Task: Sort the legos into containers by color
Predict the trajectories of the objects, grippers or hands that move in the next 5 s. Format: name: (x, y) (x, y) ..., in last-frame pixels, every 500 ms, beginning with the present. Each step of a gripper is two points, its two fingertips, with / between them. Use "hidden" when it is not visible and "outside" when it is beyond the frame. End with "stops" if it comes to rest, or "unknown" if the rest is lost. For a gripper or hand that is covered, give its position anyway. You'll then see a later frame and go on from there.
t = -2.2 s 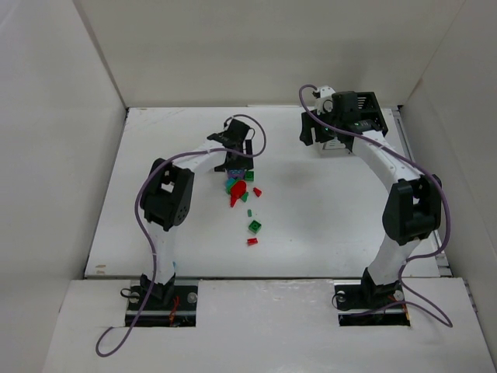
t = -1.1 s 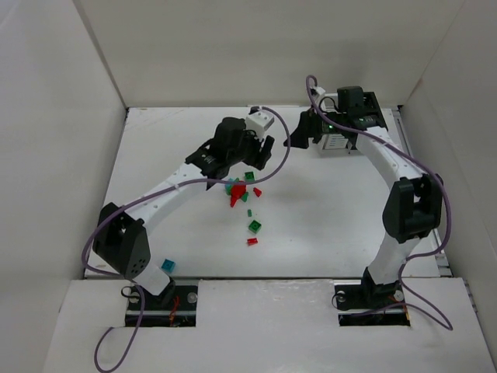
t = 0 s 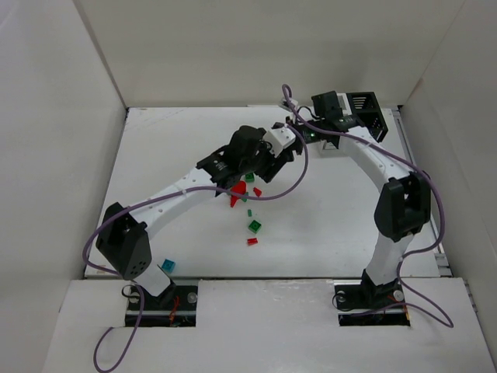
purple lego brick: hidden hidden hidden hidden (334, 90) hidden hidden (335, 108) stops
robot's left gripper: (267, 152)/(279, 166) (265, 152)/(277, 166) (265, 142)/(286, 165) (209, 147)/(237, 148) (173, 155)/(197, 144) (170, 157)/(195, 144) (145, 180)/(166, 158) (136, 187)/(156, 163) (136, 194)/(158, 171) stops
robot's right gripper: (267, 161)/(270, 154) (265, 164)/(267, 161) (274, 147)/(276, 145) (324, 88)/(331, 88) (332, 93)/(340, 93) (326, 92)/(343, 91) (249, 153)/(260, 138) (194, 238)/(197, 215) (179, 269)/(181, 243) (173, 275)/(175, 249) (169, 278)/(170, 253)

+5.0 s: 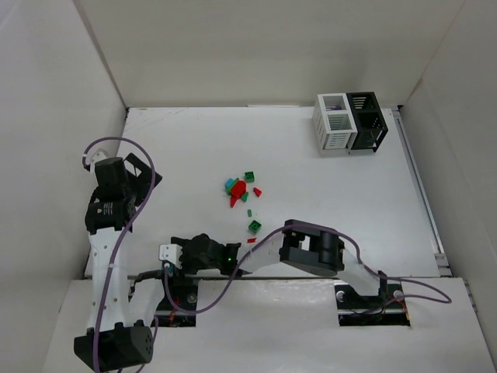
teal square lego brick: (168, 266) (168, 266) (171, 261) (204, 216) (255, 145) hidden hidden hidden hidden hidden hidden
robot's left gripper: (135, 198)/(157, 175) (136, 199)/(157, 176) (137, 201)/(158, 178) (144, 193)/(166, 173) (186, 159)/(210, 147) (206, 160)/(230, 153) (215, 167)/(239, 162) (216, 178)/(240, 172) (216, 185)/(235, 176) (220, 190)/(235, 180) (223, 187)/(236, 179)
robot's right gripper: (169, 277)/(170, 252) (166, 279)/(166, 259) (166, 268)/(168, 257) (182, 230)/(186, 220) (269, 135)/(277, 130) (329, 115)/(338, 114) (337, 125)/(354, 125) (333, 125)/(352, 124) (325, 127)/(345, 124) stops

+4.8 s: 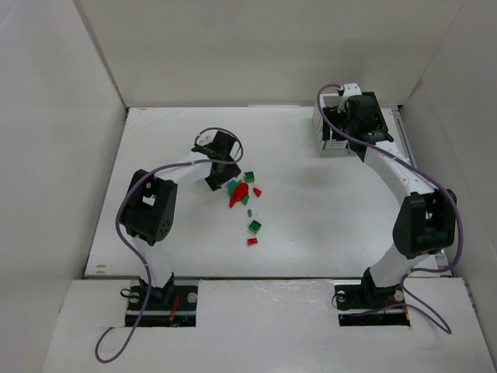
large rounded red lego: (241, 191) (241, 192) (241, 192) (236, 160) (242, 148) (243, 148) (241, 149) (240, 149) (242, 147) (249, 147) (270, 143)
flat green lego plate: (235, 187) (236, 188) (236, 188) (231, 155) hidden hidden hidden hidden hidden hidden (267, 135)
robot's left gripper: (222, 186)/(235, 177) (226, 189)/(237, 182) (230, 185)/(237, 181) (224, 155)/(231, 150) (227, 135)/(234, 130) (227, 137)/(235, 132) (226, 136)/(235, 131) (224, 134)/(232, 129) (225, 133)/(234, 128) (224, 132)/(231, 127) (217, 129)/(225, 124)
robot's right gripper: (323, 129)/(344, 127) (324, 129)/(345, 127) (324, 130)/(345, 127) (300, 140)/(318, 129) (245, 151)/(257, 130) (238, 154)/(249, 138) (236, 148)/(242, 138) (235, 149)/(240, 138) (232, 151)/(236, 140) (234, 149)/(236, 144) (261, 146)/(263, 141)

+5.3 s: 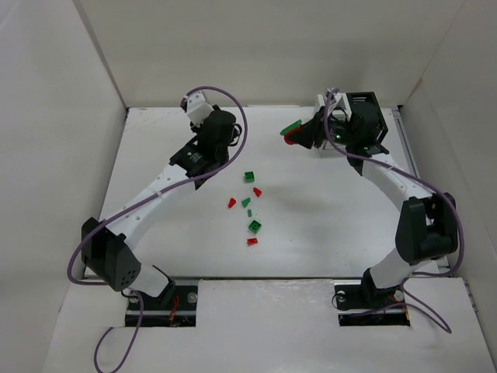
teal lego brick: hidden hidden hidden (331, 105) (340, 110) (338, 113) (342, 125) hidden hidden hidden hidden
large rounded red lego: (293, 135) (329, 127) (362, 124) (376, 131) (377, 134) (377, 134) (375, 138) (360, 140) (321, 148) (284, 162) (280, 166)
flat green lego plate: (290, 127) (329, 119) (363, 115) (377, 122) (378, 125) (378, 125) (376, 129) (359, 133) (318, 141) (281, 155) (276, 159)
robot's left gripper: (219, 127)/(227, 122) (239, 121)/(247, 118) (291, 99)/(298, 99) (329, 99)/(335, 100) (334, 105)/(340, 106) (328, 109)/(335, 110) (326, 110)/(340, 112) (311, 112)/(329, 117) (268, 113)/(284, 131) (266, 150)/(279, 167) (273, 153)/(280, 166)
robot's right gripper: (286, 136)/(289, 133) (313, 126)/(318, 124) (360, 119)/(369, 121) (375, 127)/(384, 131) (376, 130)/(384, 133) (375, 130)/(384, 134) (373, 135)/(382, 138) (361, 136)/(370, 137) (308, 151)/(311, 146) (277, 168)/(276, 161) (273, 171)/(271, 164)

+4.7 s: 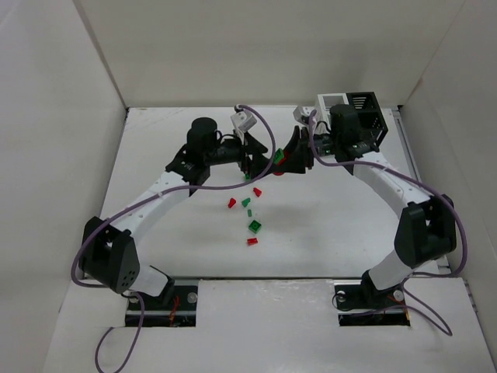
large rounded red lego: (281, 165) (279, 167) (278, 168) (287, 161) (311, 143) (334, 132) (356, 120) (365, 110) hidden hidden hidden
flat green lego plate: (277, 158) (274, 161) (273, 162) (258, 154) (245, 146) hidden hidden (207, 113) (212, 101) (215, 97) (216, 98)
robot's left gripper: (269, 150)/(280, 167) (274, 154)/(277, 161) (276, 156)/(278, 164) (273, 155)/(275, 160) (242, 140)/(247, 143) (220, 133)/(226, 133) (210, 131)/(217, 130) (201, 111)/(207, 110) (206, 97)/(213, 96) (211, 92)/(216, 90) (213, 92)/(219, 91)
robot's right gripper: (274, 170)/(273, 163) (273, 171)/(271, 164) (272, 172)/(270, 165) (273, 171)/(272, 164) (308, 139)/(312, 134) (345, 115)/(353, 114) (361, 112)/(370, 112) (359, 100)/(368, 101) (356, 89)/(364, 90) (357, 93)/(365, 93) (355, 89)/(370, 91)

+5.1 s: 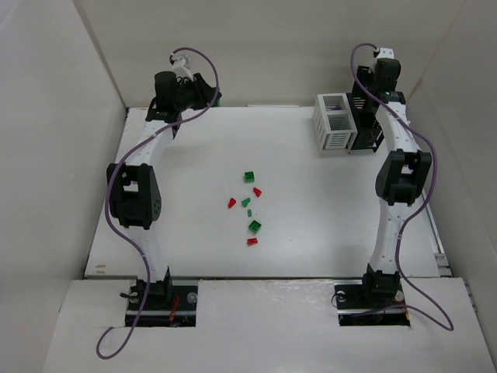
flat green lego plate: (217, 99) (241, 118) (253, 140) hidden hidden hidden hidden (286, 128) (361, 116) (371, 122) (372, 130)
robot's left gripper: (214, 95)/(219, 94) (239, 115)/(244, 118) (249, 137)/(255, 142) (250, 144)/(256, 150) (250, 144)/(256, 150) (249, 144)/(256, 150) (243, 137)/(263, 155) (229, 143)/(254, 160) (211, 164)/(235, 162) (212, 176)/(236, 172) (211, 182)/(233, 178)
robot's right gripper: (354, 89)/(369, 90) (313, 99)/(326, 96) (269, 138)/(274, 133) (258, 144)/(263, 142) (254, 145)/(258, 143) (251, 146)/(253, 145) (250, 144)/(251, 144) (292, 123)/(293, 124) (373, 108)/(376, 108) (377, 114)/(380, 115) (368, 113)/(383, 116)

